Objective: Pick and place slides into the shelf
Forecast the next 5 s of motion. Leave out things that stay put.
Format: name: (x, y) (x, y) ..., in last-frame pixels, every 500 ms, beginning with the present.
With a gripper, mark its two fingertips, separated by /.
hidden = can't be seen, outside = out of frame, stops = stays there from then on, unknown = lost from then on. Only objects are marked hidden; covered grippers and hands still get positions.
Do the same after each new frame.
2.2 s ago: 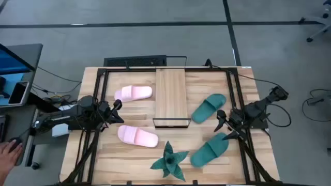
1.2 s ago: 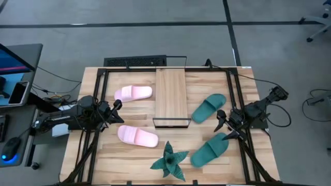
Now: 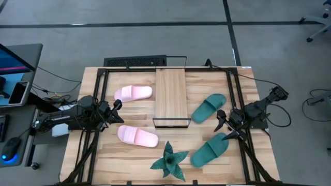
robot's left gripper: (124, 122)/(124, 122) (126, 118)/(126, 118) (127, 94)/(127, 94) (119, 84)/(119, 84) (115, 81)/(115, 81) (116, 86)/(116, 86) (117, 93)/(117, 93) (113, 101)/(113, 101) (111, 97)/(114, 97) (113, 96)/(117, 96) (113, 95)/(117, 95)

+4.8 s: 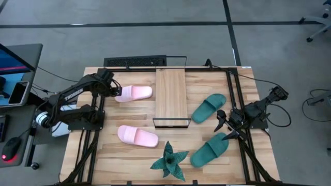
pink slide sandal: (133, 94) (133, 94) (133, 94) (133, 94) (133, 94) (136, 96) (132, 89) (130, 84) (134, 75) (141, 70) (152, 68)
robot's left gripper: (112, 95)/(116, 95) (114, 97)/(118, 97) (114, 98)/(118, 98) (115, 98)/(119, 98) (117, 98)/(117, 98) (118, 96)/(118, 96) (113, 91)/(113, 91) (112, 87)/(112, 87) (116, 82)/(116, 82) (123, 75)/(123, 75) (134, 74)/(134, 74)

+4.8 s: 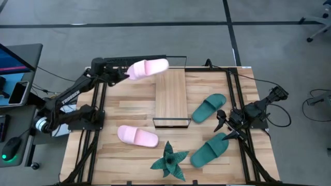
pink slide sandal: (147, 69) (160, 67) (167, 73) (166, 69) (170, 70) (173, 71) (171, 70) stops
robot's left gripper: (129, 76)/(129, 76) (141, 71)/(141, 71) (147, 75)/(147, 75) (147, 72)/(147, 72) (149, 74)/(149, 74) (156, 72)/(156, 72) (152, 73)/(152, 73) stops

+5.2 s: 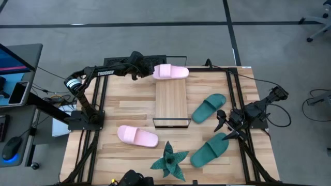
robot's left gripper: (152, 73)/(152, 73) (152, 73)/(153, 73) (151, 74)/(154, 73) (151, 73)/(153, 72) (140, 73)/(143, 73) (133, 84)/(134, 85) (126, 96)/(128, 98) (124, 103)/(125, 105) (125, 110)/(126, 112) (124, 111)/(125, 113) (117, 110)/(118, 113)

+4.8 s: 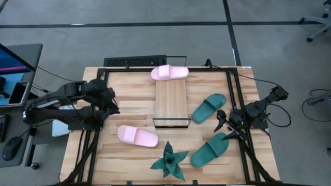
robot's left gripper: (120, 109)/(120, 112) (115, 112)/(115, 115) (113, 112)/(114, 114) (111, 113)/(113, 115) (116, 117)/(117, 119) (116, 122)/(117, 124) (118, 123)/(119, 125) (118, 124)/(119, 127) (119, 124)/(120, 127) (120, 127)/(122, 130) (122, 128)/(124, 131)

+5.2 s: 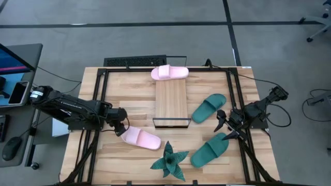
pink slide sandal: (140, 137) (140, 137) (140, 137) (140, 140) (139, 145) (137, 144) (136, 143) (134, 139) (132, 131) (131, 121) (131, 111)
robot's left gripper: (123, 127)/(125, 130) (123, 127)/(125, 130) (125, 129)/(126, 132) (125, 130)/(125, 131) (125, 134)/(125, 134) (123, 133)/(123, 133) (121, 131)/(121, 131) (120, 125)/(120, 125) (118, 117)/(118, 117) (117, 109)/(117, 109) (112, 103)/(112, 103)

